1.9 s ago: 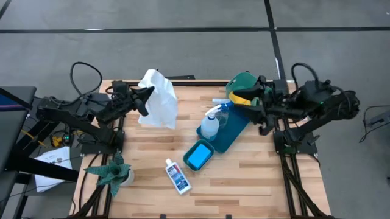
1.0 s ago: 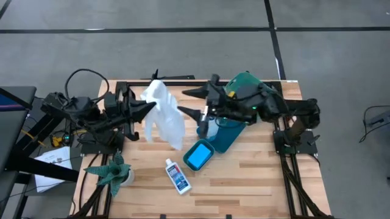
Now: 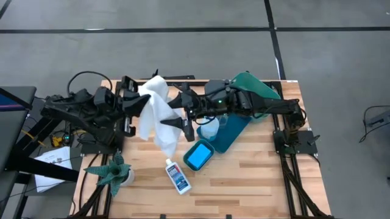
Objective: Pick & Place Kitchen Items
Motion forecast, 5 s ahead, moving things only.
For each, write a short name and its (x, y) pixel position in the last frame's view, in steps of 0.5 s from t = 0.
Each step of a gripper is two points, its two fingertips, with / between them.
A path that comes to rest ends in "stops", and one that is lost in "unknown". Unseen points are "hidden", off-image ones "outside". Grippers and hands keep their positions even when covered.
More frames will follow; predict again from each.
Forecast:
white cloth: (158, 116) (159, 119) (160, 122) (167, 119) (173, 118) (171, 121) (159, 120) (158, 119) (165, 119) (171, 119) (168, 120)
robot's left gripper: (150, 95)/(150, 95) (141, 91)/(141, 91) (143, 79)/(143, 81) (138, 76)/(140, 85) (168, 97)/(171, 112) (172, 102)/(173, 115) (163, 105)/(163, 105) (162, 106)/(162, 106) (150, 93)/(150, 94) (172, 104)/(172, 104) (170, 107)/(170, 107)
robot's right gripper: (161, 122)/(161, 109) (159, 122)/(159, 112) (159, 122)/(159, 122) (168, 114)/(168, 114) (167, 108)/(167, 108) (167, 106)/(167, 106) (167, 109)/(166, 106) (168, 114)/(166, 102) (172, 120)/(170, 109) (172, 117)/(168, 103) (170, 115)/(168, 101)

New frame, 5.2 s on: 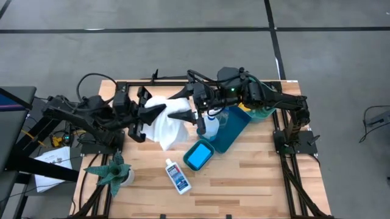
white cloth: (166, 121) (166, 119) (167, 117) (170, 114) (175, 102) (194, 62) (215, 56) (238, 68) (253, 89) (256, 91) (254, 95)
robot's left gripper: (166, 103)/(166, 104) (165, 99)/(165, 99) (165, 99)/(165, 100) (153, 105)/(152, 112) (147, 118)/(146, 125) (149, 121)/(147, 127) (149, 121)/(148, 126) (148, 109)/(149, 114) (147, 105)/(148, 109) stops
robot's right gripper: (169, 116)/(167, 102) (168, 113)/(167, 101) (167, 103)/(167, 102) (168, 102)/(168, 102) (178, 93)/(178, 92) (199, 49)/(199, 48) (220, 42)/(220, 41) (241, 52)/(241, 52) (253, 73)/(253, 73) (256, 75)/(256, 75) (252, 81)/(252, 81)

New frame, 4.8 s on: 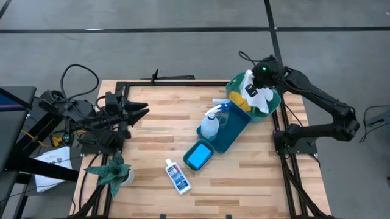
white cloth: (256, 92) (253, 99) (252, 101) (251, 102) (250, 103) (250, 103) (250, 102) stops
robot's right gripper: (253, 78)/(253, 78) (251, 87)/(251, 87) (249, 89)/(250, 89) (244, 94)/(245, 94) (242, 96)/(242, 96) (240, 96)/(243, 94) (241, 91)/(248, 87) (249, 87)/(253, 86) (242, 92)/(242, 92) (241, 97)/(241, 97) (248, 89)/(248, 89)

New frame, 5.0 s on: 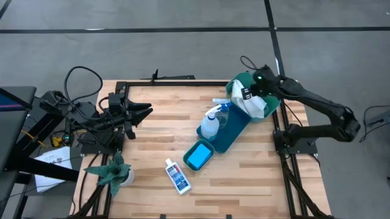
robot's left gripper: (152, 104)/(153, 108) (152, 98)/(153, 102) (154, 93)/(156, 97) (159, 97)/(161, 100) (160, 98)/(161, 102) (164, 104)/(166, 108) (178, 145)/(178, 152) (168, 159)/(163, 167) (168, 157)/(163, 165) (169, 157)/(164, 165) (172, 160)/(167, 167)
robot's right gripper: (248, 89)/(248, 89) (259, 90)/(259, 90) (270, 91)/(270, 91) (266, 110)/(266, 110) (270, 132)/(270, 132) (265, 140)/(265, 140) (263, 144)/(263, 144) (263, 145)/(263, 145) (263, 144)/(263, 144) stops

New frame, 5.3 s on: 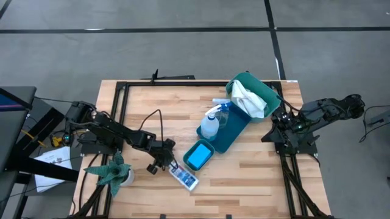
white cleaner bottle with blue label: (182, 176) (178, 172) (174, 168) (171, 164) (162, 152) (151, 138) (155, 139) (156, 138) (158, 142) (179, 146) (191, 143)
robot's left gripper: (171, 161)/(168, 165) (168, 160)/(166, 163) (160, 156)/(157, 160) (156, 155)/(154, 159) (152, 139)/(150, 144) (139, 127)/(137, 131) (143, 129)/(141, 133) (140, 125)/(140, 130) (138, 139)/(139, 142) (155, 146)/(155, 148) (167, 146)/(167, 148)
robot's right gripper: (261, 142)/(261, 142) (261, 141)/(261, 141) (260, 139)/(260, 139) (260, 139)/(260, 139) (259, 138)/(259, 138) (259, 137)/(259, 137) (259, 137)/(259, 137) (259, 137)/(259, 137) (257, 135)/(257, 135) (248, 145)/(248, 145) (245, 142)/(242, 128)

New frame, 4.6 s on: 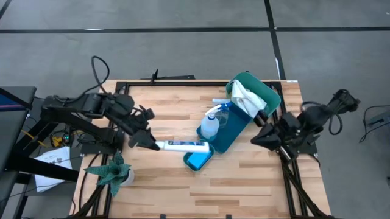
white cleaner bottle with blue label: (183, 147) (193, 142) (202, 134) (202, 133) (203, 126) (205, 117) (206, 108) (204, 103) (201, 99) (196, 97) (190, 96)
robot's left gripper: (159, 147)/(159, 149) (169, 144)/(169, 146) (178, 140)/(177, 141) (178, 138)/(177, 140) (178, 138)/(177, 140) (175, 138)/(172, 145) (193, 121)/(190, 134) (208, 99)/(207, 114) (204, 96)/(204, 107) (202, 96)/(202, 102) (194, 93)/(194, 98)
robot's right gripper: (252, 142)/(251, 142) (242, 143)/(239, 124) (222, 142)/(220, 121) (221, 143)/(218, 123) (220, 138)/(218, 126) (222, 126)/(222, 118) (228, 115)/(227, 106) (222, 109)/(221, 100) (221, 104)/(220, 96) (220, 103)/(219, 95) (220, 103)/(220, 87)

